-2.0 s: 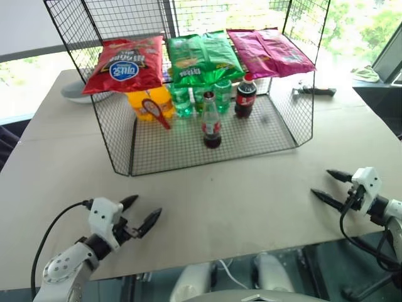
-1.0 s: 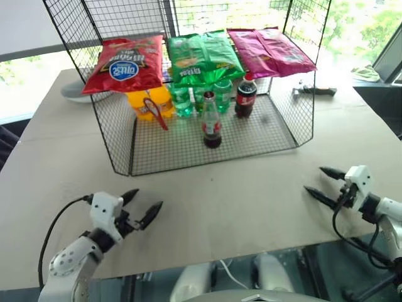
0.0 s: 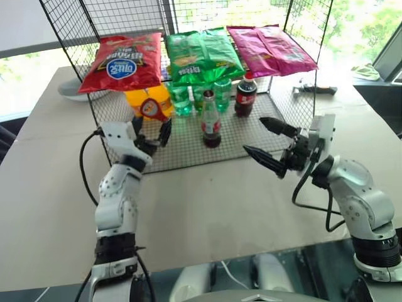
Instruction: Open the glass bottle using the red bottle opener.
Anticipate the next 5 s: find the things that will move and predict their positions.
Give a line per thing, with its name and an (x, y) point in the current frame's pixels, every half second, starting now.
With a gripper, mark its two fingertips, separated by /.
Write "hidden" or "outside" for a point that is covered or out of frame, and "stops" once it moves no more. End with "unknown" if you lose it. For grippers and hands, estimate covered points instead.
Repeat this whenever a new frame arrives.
red bottle opener: (152, 110) (153, 110) (151, 103) (165, 110) (199, 136) (214, 150) (227, 143) (244, 127) (260, 111) (265, 107) (266, 106)
glass cola bottle: (211, 122) (211, 122) (211, 122) (211, 122) (210, 122) (208, 121) (207, 121) (207, 121) (207, 121) (207, 126) (207, 134)
red bottle cap: (209, 94) (209, 94) (209, 94) (209, 94) (207, 94) (205, 94) (204, 94) (204, 94) (204, 94) (204, 98) (204, 106)
left gripper: (139, 115)/(170, 118) (143, 109)/(165, 106) (147, 105)/(152, 104) (162, 112)/(166, 111) (196, 137)/(200, 137) (212, 149)/(216, 150) (212, 142)/(221, 146) (205, 124)/(220, 134) (198, 107)/(219, 122) (200, 113)/(222, 128) (202, 123)/(222, 137)
right gripper: (259, 119)/(243, 147) (252, 117)/(236, 147) (250, 117)/(234, 148) (246, 114)/(231, 145) (234, 147)/(223, 169) (226, 164)/(216, 180) (232, 160)/(227, 166) (245, 143)/(240, 148) (258, 127)/(254, 130) (261, 122)/(257, 125) (262, 121)/(258, 123)

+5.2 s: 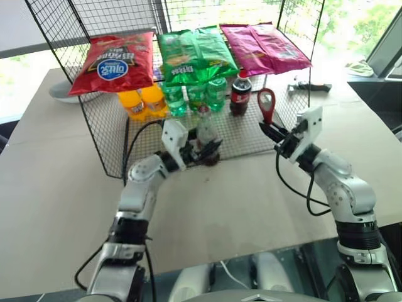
red bottle opener: (266, 105) (264, 105) (260, 106) (258, 105) (251, 107) (224, 119) (211, 130) (209, 131) (207, 131) stops
glass cola bottle: (207, 137) (207, 153) (207, 155) stops
red bottle cap: (203, 109) (204, 127) (203, 131) (203, 131) (203, 132) (202, 132) (201, 132) (200, 133) stops
left gripper: (202, 128)/(222, 140) (203, 137)/(225, 158) (202, 130)/(226, 152) (203, 126)/(227, 147) (203, 128)/(227, 145) (200, 131)/(222, 141) (199, 132)/(222, 141) (198, 132)/(220, 142) stops
right gripper: (263, 120)/(259, 123) (261, 120)/(257, 123) (258, 120)/(254, 123) (256, 120)/(252, 123) (251, 120)/(247, 124) (231, 124)/(228, 128) (222, 124)/(221, 129) (220, 123)/(219, 128) (216, 126)/(215, 131) (216, 123)/(215, 128) (217, 121)/(215, 126)

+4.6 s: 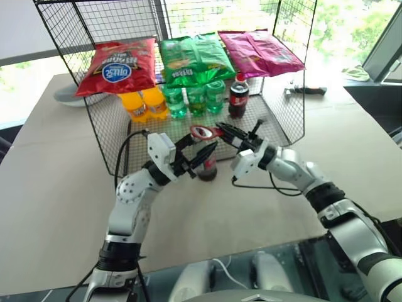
red bottle opener: (205, 132) (205, 131) (206, 130) (207, 129) (208, 128) (210, 127) (212, 120) (214, 112) (224, 94) (235, 98) (238, 111)
red bottle cap: (198, 133) (198, 133) (199, 133) (200, 132) (201, 131) (203, 130) (206, 123) (209, 116) hidden (148, 167) (148, 166)
left gripper: (197, 132)/(218, 142) (197, 132)/(218, 141) (197, 131)/(219, 140) (198, 131)/(219, 140) (199, 131)/(220, 139) (200, 130)/(221, 139) (202, 129)/(223, 139) (204, 129)/(225, 139) (200, 130)/(220, 140) (199, 138)/(226, 159) (196, 146)/(222, 164)
right gripper: (217, 123)/(215, 128) (217, 120)/(215, 125) (217, 118)/(216, 123) (217, 116)/(217, 121) (218, 115)/(218, 120) (219, 112)/(219, 117) (222, 103)/(221, 108) (224, 93)/(224, 97) (233, 86)/(231, 90) (241, 96)/(236, 103) (244, 115)/(240, 121)

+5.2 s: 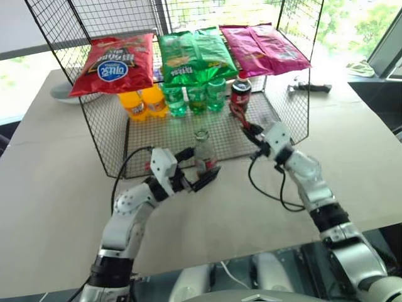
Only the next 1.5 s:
red bottle opener: (239, 116) (251, 144) (250, 175) (252, 181)
left gripper: (195, 148)/(220, 167) (188, 165)/(206, 187) (174, 179)/(193, 198) (145, 196)/(168, 213)
right gripper: (246, 123)/(241, 128) (253, 156)/(249, 159) (252, 188)/(249, 192) (293, 177)/(278, 192)

